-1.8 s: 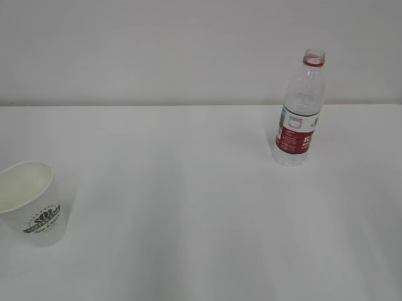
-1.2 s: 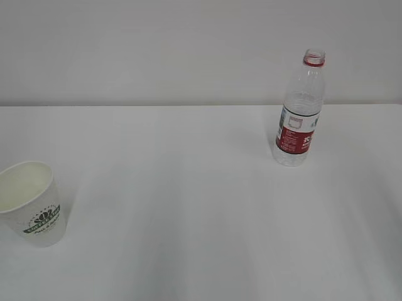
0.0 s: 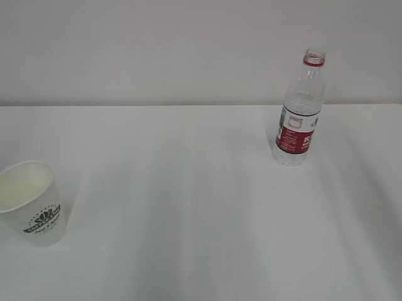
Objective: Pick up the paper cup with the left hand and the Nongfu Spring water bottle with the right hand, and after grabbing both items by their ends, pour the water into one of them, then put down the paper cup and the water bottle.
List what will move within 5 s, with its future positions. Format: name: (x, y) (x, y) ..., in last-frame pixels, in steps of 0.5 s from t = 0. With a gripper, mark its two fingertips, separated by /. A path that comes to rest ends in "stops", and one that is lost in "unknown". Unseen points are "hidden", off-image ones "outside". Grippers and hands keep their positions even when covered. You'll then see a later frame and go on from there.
robot's left gripper: outside outside outside outside outside outside outside/(5, 194) stops
robot's right gripper: outside (382, 35)/outside (374, 85)/outside (350, 120)/(387, 111) (327, 159)/(359, 151) (315, 202)/(345, 195) (309, 183)/(338, 178) (294, 172)/(324, 166) (282, 155)/(312, 150) (281, 149)/(311, 144) (278, 136)/(308, 131)

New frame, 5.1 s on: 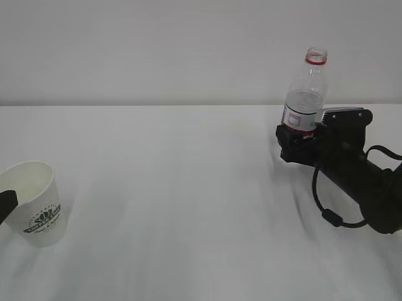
clear water bottle with red label: (302, 111) (302, 111) (304, 110) (305, 110) (303, 110) (300, 113) (304, 115) (318, 117) (332, 112) (331, 116) (331, 117)
robot's left gripper: outside/(6, 195) outside/(6, 195) outside/(6, 195) outside/(5, 187) outside/(5, 187) outside/(5, 187) outside/(5, 187) outside/(5, 187) outside/(5, 188) outside/(14, 198) outside/(16, 211)
robot's right gripper: (277, 136)/(306, 131) (275, 129)/(304, 125) (276, 127)/(303, 123) (278, 127)/(302, 124) (277, 129)/(300, 124) (276, 130)/(299, 125) (278, 140)/(302, 132) (288, 146)/(313, 138) (299, 138)/(326, 129) (300, 143)/(327, 134) (299, 143)/(327, 134)

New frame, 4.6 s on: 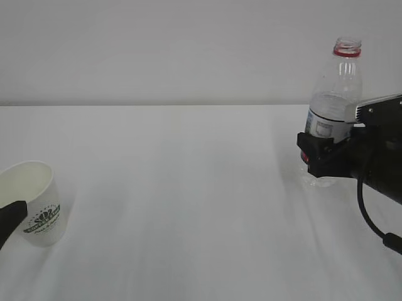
white paper cup with green logo: (33, 203) (33, 203) (35, 201) (36, 198) (38, 195) (41, 193) (43, 190) (45, 188) (46, 184) (48, 182) (50, 181)
robot's left gripper: outside/(16, 204) outside/(16, 214) outside/(22, 222) outside/(34, 220) (7, 237)/(44, 243) (15, 224)/(51, 234) (21, 206)/(57, 216) (28, 195)/(62, 204) (30, 187)/(64, 195) (36, 197)/(69, 206) (36, 192)/(69, 201)

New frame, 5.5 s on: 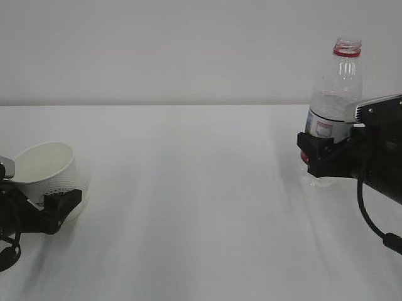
white paper cup with green logo: (51, 181) (51, 181) (52, 179) (61, 182) (70, 185) (78, 188) (87, 190) (97, 201) (111, 200) (124, 200) (138, 197)
robot's left gripper: (40, 185)/(73, 194) (44, 182)/(75, 191) (46, 182)/(72, 189) (52, 184)/(77, 192) (64, 187)/(87, 199) (77, 188)/(97, 203) (88, 188)/(106, 205) (97, 197)/(112, 218) (103, 201)/(117, 224) (127, 195)/(142, 218) (134, 194)/(150, 217)

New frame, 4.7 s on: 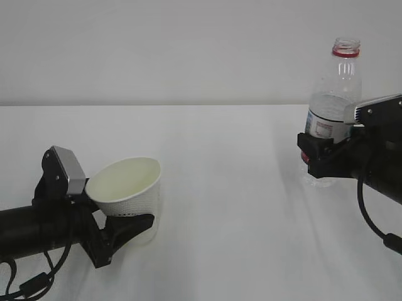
white paper cup with green logo: (128, 199) (145, 196) (162, 193) (168, 197) (174, 201) (177, 209) (181, 212) (194, 218) (207, 212) (214, 203) (224, 214)
clear water bottle with red label: (330, 117) (330, 117) (330, 117) (330, 117) (332, 116) (338, 111) (348, 100) (359, 94) (367, 90) stops
robot's left gripper: (130, 193)/(145, 216) (146, 191)/(162, 215) (161, 187)/(178, 211) (169, 190)/(186, 214) (174, 195)/(190, 221) (179, 202)/(193, 229) (179, 204)/(194, 231) (182, 208)/(196, 237) (207, 205)/(223, 236) (214, 193)/(230, 222) (225, 213)/(237, 245)
robot's right gripper: (300, 144)/(327, 134) (300, 144)/(327, 134) (300, 144)/(327, 134) (300, 144)/(327, 134) (300, 144)/(327, 135) (307, 145)/(334, 134) (317, 134)/(346, 121) (330, 126)/(362, 113) (332, 125)/(364, 112) stops

